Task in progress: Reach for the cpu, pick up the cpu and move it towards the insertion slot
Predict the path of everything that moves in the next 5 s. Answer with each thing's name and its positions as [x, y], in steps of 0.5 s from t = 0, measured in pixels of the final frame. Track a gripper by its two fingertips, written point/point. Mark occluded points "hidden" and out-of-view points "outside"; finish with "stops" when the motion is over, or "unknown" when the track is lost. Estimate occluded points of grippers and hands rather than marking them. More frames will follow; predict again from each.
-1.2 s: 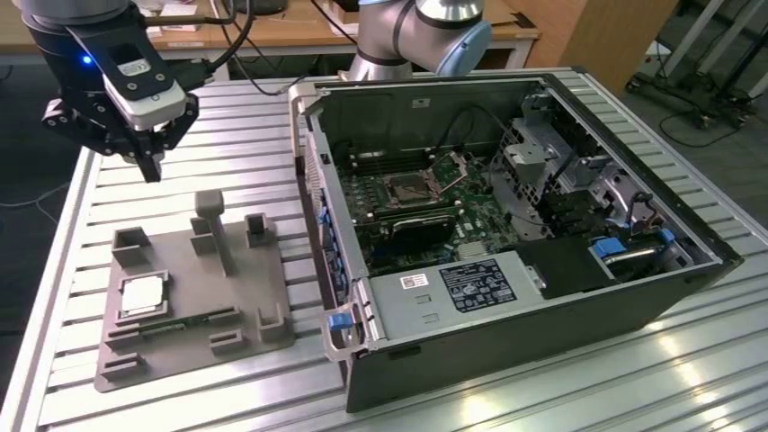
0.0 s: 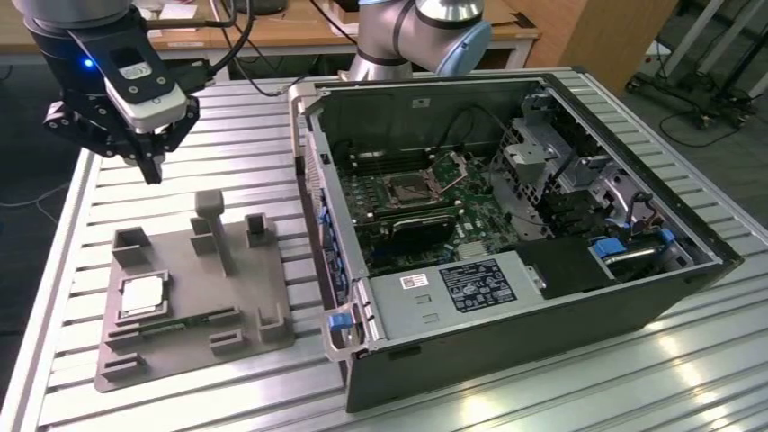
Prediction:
gripper: [194, 227]/[194, 227] [193, 228]/[193, 229] [188, 236]/[188, 236] [187, 243]/[175, 245] [193, 248]/[164, 253] [198, 253]/[147, 261] [195, 261]/[137, 272] stops

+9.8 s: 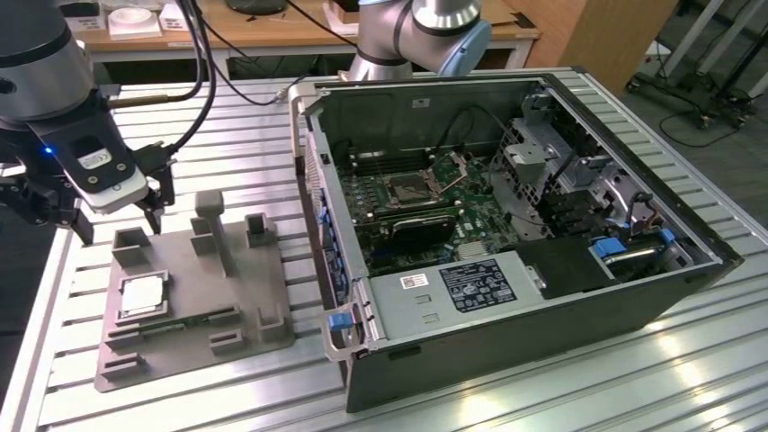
gripper: [193, 273]/[136, 284] [193, 274]/[136, 285] [193, 276]/[136, 287] [193, 277]/[136, 288] [192, 278]/[136, 290] [192, 278]/[136, 290] [193, 280]/[136, 291] [193, 284]/[137, 295] stops

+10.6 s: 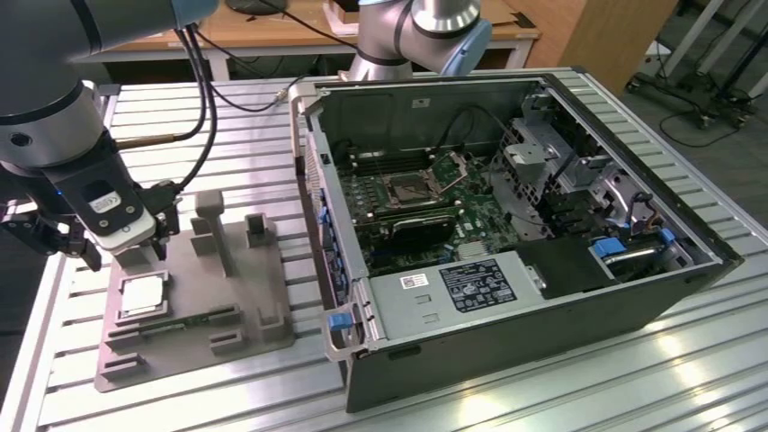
gripper: [197, 297]/[142, 309] [197, 300]/[143, 312] [198, 305]/[144, 317] [200, 310]/[146, 322] [201, 313]/[148, 325] [201, 313]/[148, 326] [200, 315]/[148, 327] [198, 318]/[146, 331] [198, 322]/[147, 334] stops

